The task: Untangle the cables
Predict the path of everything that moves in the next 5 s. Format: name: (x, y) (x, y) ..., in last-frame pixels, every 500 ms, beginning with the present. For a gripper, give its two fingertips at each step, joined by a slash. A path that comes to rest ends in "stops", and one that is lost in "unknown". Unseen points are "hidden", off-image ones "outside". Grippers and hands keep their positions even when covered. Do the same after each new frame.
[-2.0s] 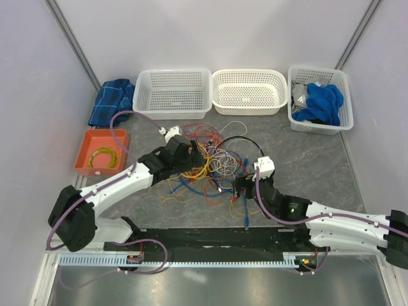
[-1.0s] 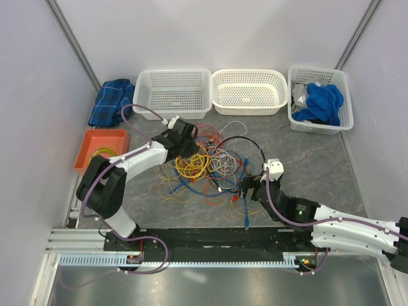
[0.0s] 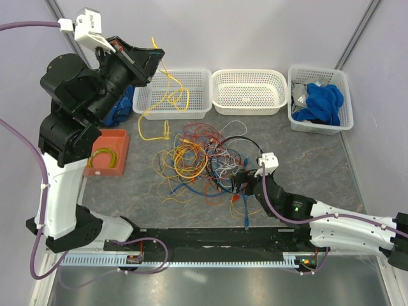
yellow cable: (164, 100) (179, 112) (131, 103) (109, 131) (102, 148) (108, 163) stops
thin yellow wire: (174, 161) (174, 161) (174, 161) (174, 161) (174, 161) (174, 161) (174, 161) (174, 161) (174, 161) (186, 149) (210, 128)
robot's left gripper: (163, 50)/(163, 50) (170, 74)/(170, 74) (128, 60)/(128, 60) (87, 84)/(87, 84) (91, 122)/(91, 122) (102, 146)/(102, 145) (97, 141)/(104, 131) (164, 150)/(183, 144) (184, 159)/(184, 159) (193, 116)/(193, 116) (214, 100)/(214, 100)
robot's right gripper: (231, 175)/(252, 171) (228, 172)/(249, 168) (230, 174)/(250, 170) (226, 178)/(245, 172) (222, 181)/(241, 174) (221, 183)/(240, 177) (222, 184)/(241, 177) (218, 181)/(237, 175) (222, 179)/(241, 173) (224, 177)/(244, 171) (230, 165)/(249, 159)

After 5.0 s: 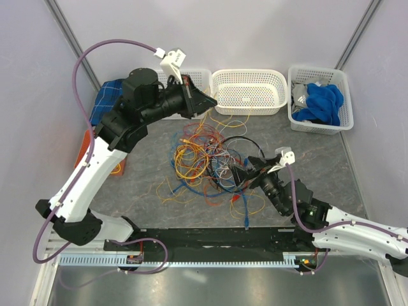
thin yellow wire: (212, 126) (225, 125) (227, 126) (225, 132) (242, 144) (247, 152) (242, 155) (237, 158) (230, 159) (182, 127) (134, 105)
robot's left gripper: (216, 102)/(216, 102) (228, 112)/(228, 112) (227, 113)/(227, 113) (205, 111)/(214, 112) (175, 122)/(197, 120) (202, 128)/(217, 136) (220, 133)/(228, 149) (235, 127)/(242, 139) (237, 128)/(237, 128) (165, 88)/(165, 88) (113, 73)/(113, 73)
robot's right gripper: (229, 164)/(247, 157) (197, 160)/(216, 149) (184, 142)/(194, 139) (227, 130)/(227, 130) (253, 110)/(253, 110) (253, 101)/(253, 101) (245, 108)/(245, 108) (237, 118)/(237, 118) (226, 127)/(249, 119) (247, 135)/(271, 131) (249, 142)/(272, 138)

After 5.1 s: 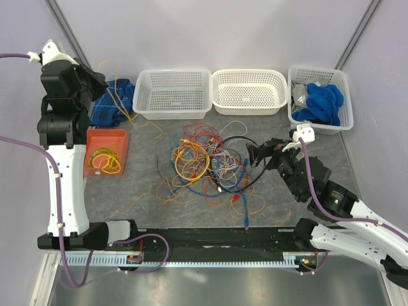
thin yellow wire: (122, 102) (103, 121) (101, 124) (105, 143) (106, 154) (102, 145) (102, 144) hidden hidden (100, 154) (100, 154)
robot's left gripper: (103, 75)/(103, 75) (79, 96)/(79, 96) (74, 106)/(74, 106) (83, 140)/(83, 140) (86, 152)/(86, 152) (77, 132)/(77, 132) (81, 132)/(81, 132) (87, 153)/(91, 134) (140, 130)/(153, 117) (195, 162)/(212, 159) (208, 172)/(210, 172)
robot's right gripper: (248, 142)/(272, 138) (242, 148)/(264, 143) (233, 157)/(253, 151) (229, 162)/(249, 155) (228, 163)/(248, 157) (224, 166)/(244, 160) (220, 168)/(239, 162) (221, 169)/(240, 162) (217, 171)/(236, 164) (225, 167)/(244, 162) (227, 170)/(247, 166)

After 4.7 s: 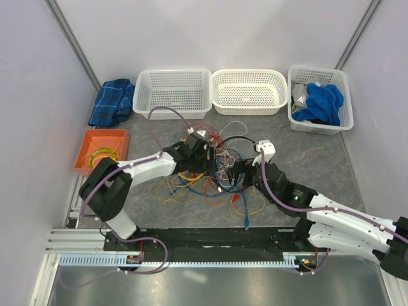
thick yellow cable: (191, 163) (193, 161) (205, 152) (210, 157) (211, 158) (213, 156) (231, 141) (266, 164) (273, 167) stops
thin yellow wire: (190, 164) (192, 164) (203, 160) (208, 162) (208, 163) (211, 161) (226, 147) (248, 138) (240, 141) (237, 146) (235, 146)
thin white cable: (226, 158) (225, 157) (231, 159) (233, 164) (233, 165) (233, 165) (231, 165) (227, 164) stops
robot's left gripper: (201, 170)/(216, 170) (208, 167)/(208, 167) (218, 155)/(218, 155) (224, 170)/(224, 170) (224, 172)/(224, 172) (223, 174)/(223, 174) (206, 163)/(221, 168) (179, 142)/(198, 144) (207, 141)/(219, 149) (229, 142)/(237, 151) (244, 147)/(244, 147)
robot's right gripper: (227, 169)/(246, 165) (229, 169)/(249, 165) (242, 155)/(262, 154) (227, 147)/(245, 146) (220, 143)/(228, 143) (223, 142)/(223, 142) (240, 125)/(240, 125) (257, 113)/(257, 113) (249, 118)/(249, 118) (242, 123)/(242, 123) (240, 127)/(240, 127)

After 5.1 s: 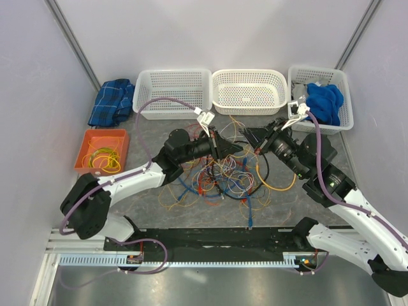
thin yellow wire: (235, 145) (174, 123) (122, 131) (107, 140) (113, 149) (113, 150) (113, 150) (113, 150) (111, 150) (108, 150) (108, 150)
robot's left gripper: (243, 147)/(243, 147) (190, 104)/(190, 104) (116, 112)/(116, 112) (98, 130)/(98, 130) (95, 136)/(98, 132) (109, 138)/(113, 131) (140, 163)/(153, 147) (139, 173)/(144, 155) (133, 162)/(133, 160) (129, 157)/(129, 152) (133, 169)/(135, 157)
robot's right gripper: (241, 127)/(241, 127) (236, 135)/(254, 133) (235, 148)/(251, 146) (234, 156)/(250, 153) (231, 158)/(247, 155) (228, 159)/(244, 156) (225, 160)/(240, 158) (224, 161)/(239, 160) (226, 163)/(241, 161) stops

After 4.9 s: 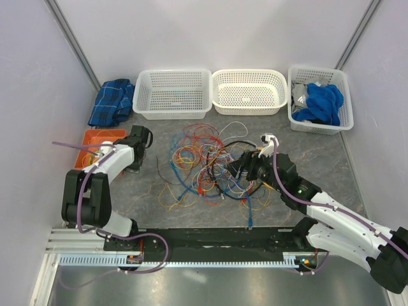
robot's left gripper: (132, 169)/(135, 157) (133, 165)/(133, 165) (118, 146)/(118, 146) (98, 158)/(98, 158) (103, 155)/(104, 144) (159, 151)/(174, 138) (175, 159)/(189, 150) (184, 151)/(184, 151) (179, 150)/(195, 144) (185, 166)/(199, 156) (190, 153)/(192, 150)
robot's right gripper: (226, 165)/(240, 163) (226, 165)/(241, 164) (225, 168)/(239, 166) (228, 167)/(242, 165) (227, 169)/(242, 167) (227, 170)/(241, 168) (228, 169)/(242, 169) (229, 169)/(244, 169) (233, 168)/(248, 168) stops

